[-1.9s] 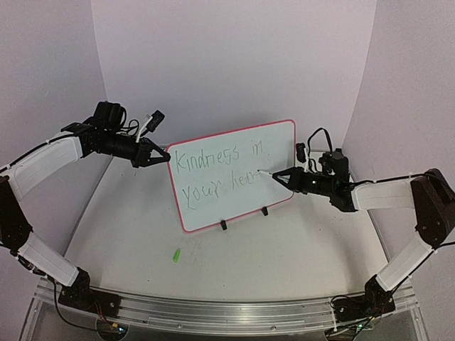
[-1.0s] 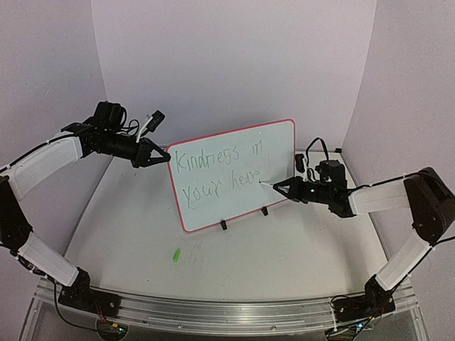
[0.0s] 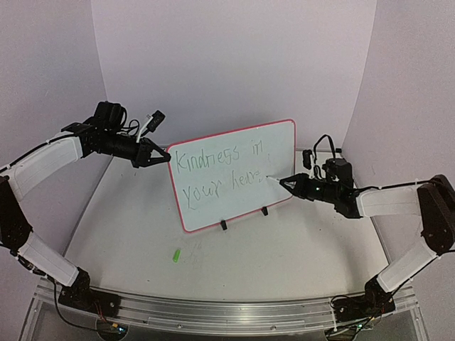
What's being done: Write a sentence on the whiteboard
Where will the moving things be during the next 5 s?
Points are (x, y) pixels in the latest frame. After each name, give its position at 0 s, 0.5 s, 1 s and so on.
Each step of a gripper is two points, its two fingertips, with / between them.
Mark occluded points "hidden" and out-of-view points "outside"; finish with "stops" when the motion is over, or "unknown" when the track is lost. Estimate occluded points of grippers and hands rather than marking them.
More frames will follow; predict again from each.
white marker pen: (282, 183) (281, 186) (283, 184) (282, 183) (277, 181) (275, 179) (275, 180) (276, 185) (278, 184) (282, 176) (285, 171)
left gripper: (170, 158)/(169, 156) (170, 158)/(169, 156) (170, 158)/(169, 156) (170, 158)/(169, 156) (170, 158)/(169, 156) (170, 158)/(169, 156) (170, 158)/(169, 156) (170, 158)/(169, 156) (171, 159)/(170, 156) (171, 163)/(171, 159) (165, 171)/(164, 167)
right gripper: (279, 183)/(280, 180) (278, 186)/(279, 184) (279, 185)/(280, 182) (278, 184)/(279, 181) (274, 182)/(275, 179) (272, 180)/(273, 177) (272, 181)/(273, 178) (273, 185)/(273, 182) (275, 185)/(276, 182) (279, 177)/(280, 174) (283, 172)/(284, 170)

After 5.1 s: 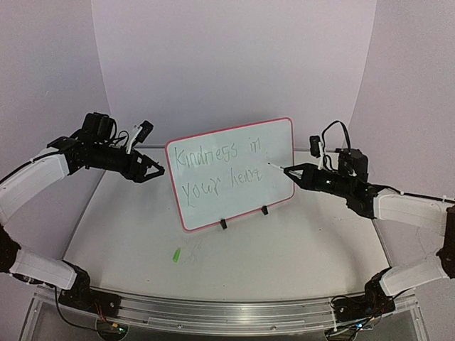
white marker pen: (286, 170) (292, 181) (284, 193) (276, 203) (275, 204) (275, 204) (270, 205) (259, 214) (250, 232) (242, 244) (240, 245)
green marker cap: (176, 255) (176, 255) (176, 255) (176, 255) (176, 256) (175, 257) (178, 257) (189, 257) (203, 259) (212, 260) (212, 261)
left gripper: (164, 173)/(163, 168) (161, 211)/(159, 207) (170, 241)/(167, 237) (180, 259)/(176, 253) (180, 257)/(176, 253) (178, 257)/(174, 255) (179, 258)/(178, 255) (188, 259)/(190, 255) (201, 261)/(203, 257) (210, 263)/(211, 259) (210, 263)/(211, 259)
right gripper: (284, 172)/(284, 169) (290, 181)/(291, 179) (282, 194)/(282, 191) (273, 204)/(274, 201) (272, 205)/(273, 202) (272, 206)/(273, 203) (268, 206)/(268, 203) (259, 216)/(258, 212) (251, 232)/(249, 229) (244, 244)/(242, 241) (242, 246)/(240, 242)

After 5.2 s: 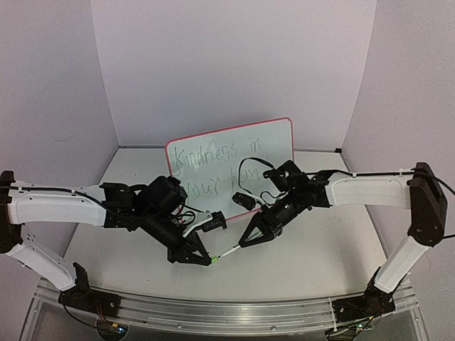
white marker pen: (239, 246) (235, 247) (233, 248) (233, 249) (233, 249) (234, 249) (235, 249) (250, 257) (275, 268) (288, 274) (288, 274)
green marker cap: (212, 261) (212, 261) (214, 260) (216, 259) (217, 259) (217, 259) (220, 260) (242, 271) (270, 285) (285, 293) (285, 293)
left gripper: (210, 264)/(211, 259) (210, 264)/(211, 259) (212, 263)/(213, 258) (214, 262)/(215, 258) (215, 262)/(216, 258) (215, 263)/(216, 258) (216, 261)/(218, 257) (213, 250)/(214, 245) (196, 244)/(195, 238) (167, 222)/(165, 217) (131, 186)/(128, 176)
right gripper: (241, 247)/(239, 243) (237, 248)/(235, 245) (235, 250)/(232, 246) (233, 251)/(230, 247) (233, 251)/(230, 247) (232, 252)/(229, 248) (232, 251)/(229, 247) (242, 236)/(239, 232) (265, 218)/(263, 215) (301, 204)/(298, 199) (333, 195)/(331, 184)

